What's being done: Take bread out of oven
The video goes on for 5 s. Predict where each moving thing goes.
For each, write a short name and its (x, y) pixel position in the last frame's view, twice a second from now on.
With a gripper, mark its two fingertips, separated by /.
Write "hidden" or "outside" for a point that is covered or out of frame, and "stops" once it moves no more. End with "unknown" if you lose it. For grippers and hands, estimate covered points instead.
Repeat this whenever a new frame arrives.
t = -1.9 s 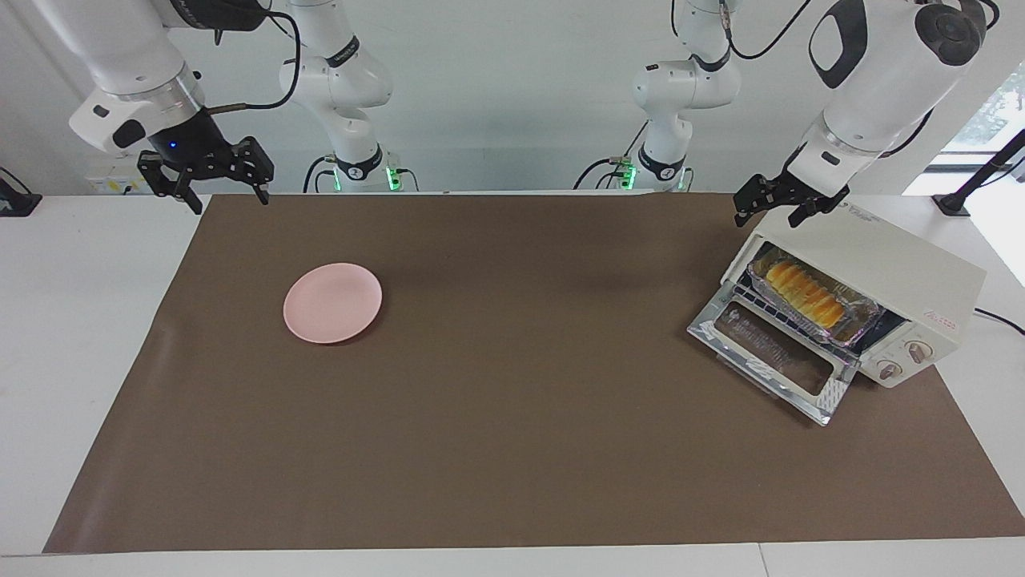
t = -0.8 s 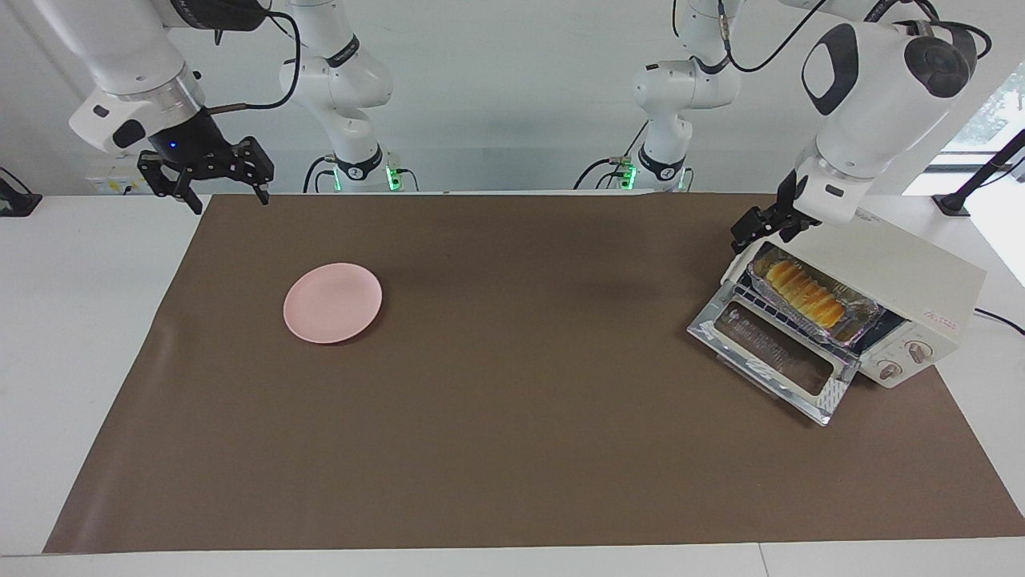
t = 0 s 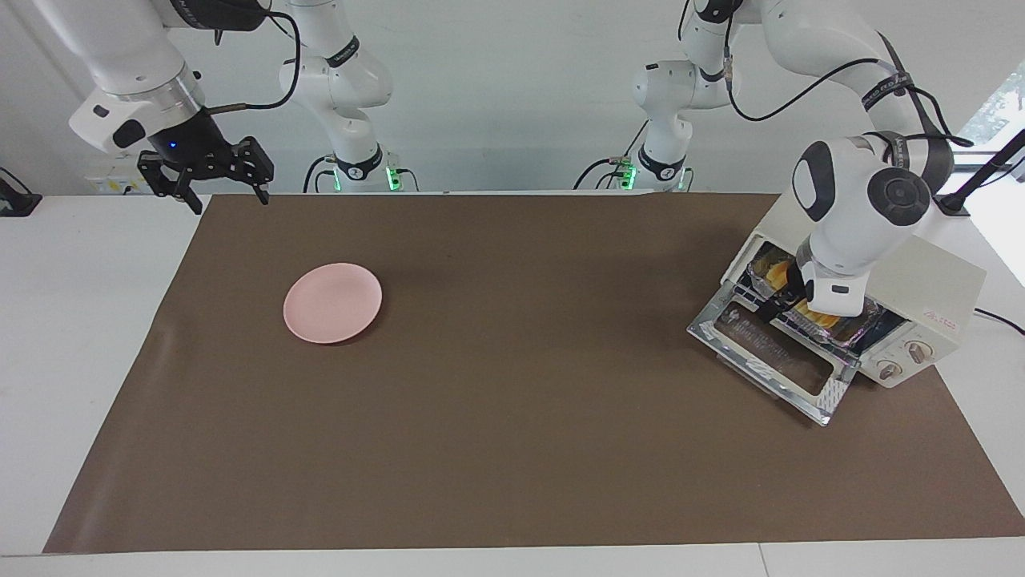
foil tray: (812, 298) (812, 299) (809, 311) (736, 330) (647, 334) (589, 329) stops
yellow ridged bread loaf: (804, 293) (804, 294) (801, 308) (726, 328) (637, 334) (583, 330) stops
robot's left gripper: (764, 321)/(798, 295) (764, 320)/(784, 304) (769, 314)/(770, 314) (670, 329)/(671, 329) (551, 317)/(551, 317) (556, 321)/(559, 320) (614, 323)/(651, 312) (750, 248)/(798, 238) (747, 222)/(795, 215) (748, 224)/(796, 217) (756, 212)/(806, 206)
robot's right gripper: (201, 209)/(263, 200) (201, 209)/(263, 200) (201, 209)/(263, 200) (201, 209)/(263, 200) (201, 209)/(263, 200) (201, 209)/(263, 200) (201, 209)/(263, 200) (203, 209)/(265, 200) (205, 208)/(267, 199) (247, 221)/(308, 214) (379, 265)/(433, 264)

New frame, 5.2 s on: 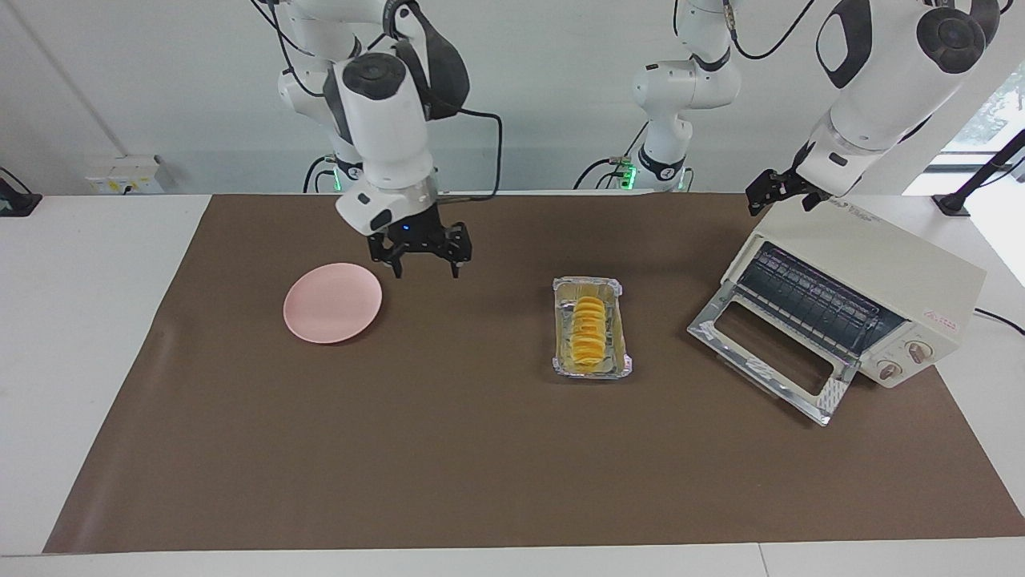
foil tray: (591, 329) (591, 329) (591, 329) (591, 329) (591, 329) (591, 329) (591, 330) (517, 361) (404, 400) (373, 414) (347, 427)
yellow ridged bread loaf: (588, 332) (588, 332) (588, 332) (588, 332) (588, 332) (587, 332) (586, 333) (515, 363) (406, 403) (376, 417) (353, 429)
robot's right gripper: (423, 283)/(474, 283) (477, 299)/(525, 306) (504, 341)/(550, 348) (522, 336)/(568, 338) (526, 338)/(569, 335) (544, 339)/(560, 337) (554, 337)/(555, 337) (478, 362)/(479, 362) (364, 404)/(365, 404) (315, 427)/(315, 427) (295, 442)/(296, 441)

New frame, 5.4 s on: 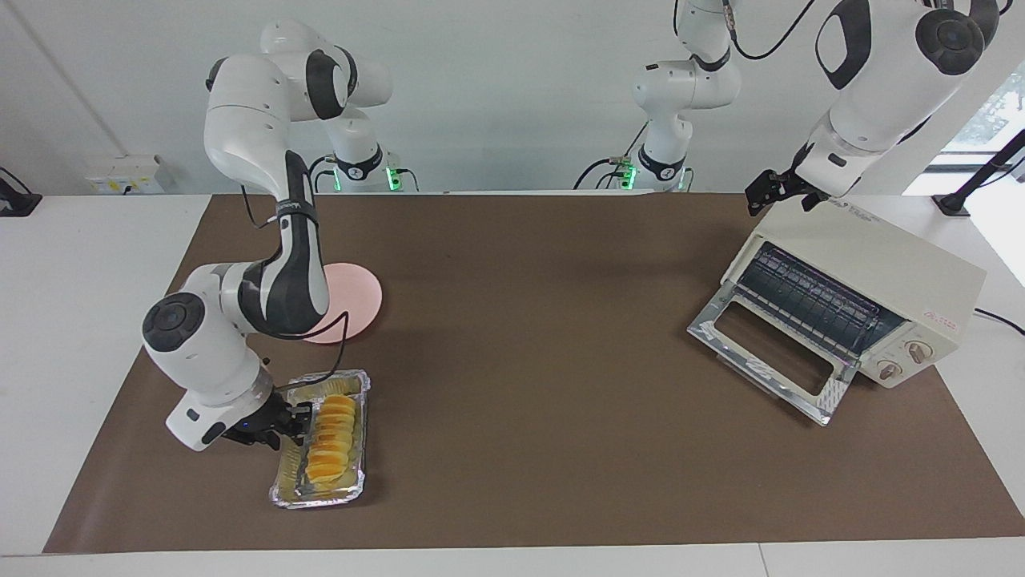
yellow ridged bread loaf: (331, 439) (331, 439) (331, 439) (331, 439) (331, 439) (334, 438) (332, 419) (328, 375) (331, 332) (342, 300) (344, 300)
robot's right gripper: (275, 446)/(300, 441) (270, 432)/(325, 421) (306, 441)/(359, 434) (298, 444)/(352, 439) (303, 447)/(355, 442) (323, 447)/(344, 446) (326, 432)/(331, 431) (320, 363)/(325, 363) (337, 308)/(342, 307) (337, 303)/(341, 303) (324, 304)/(349, 303)

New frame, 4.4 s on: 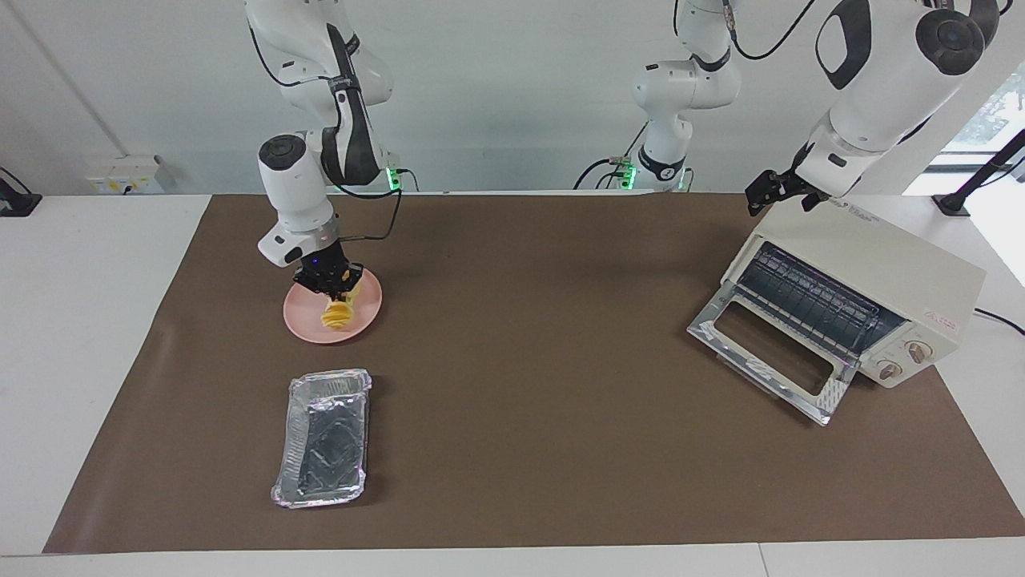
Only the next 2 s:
robot's right gripper: (337, 303)/(342, 303) (331, 304)/(346, 303) (293, 291)/(342, 288) (241, 238)/(298, 231) (214, 203)/(273, 195)

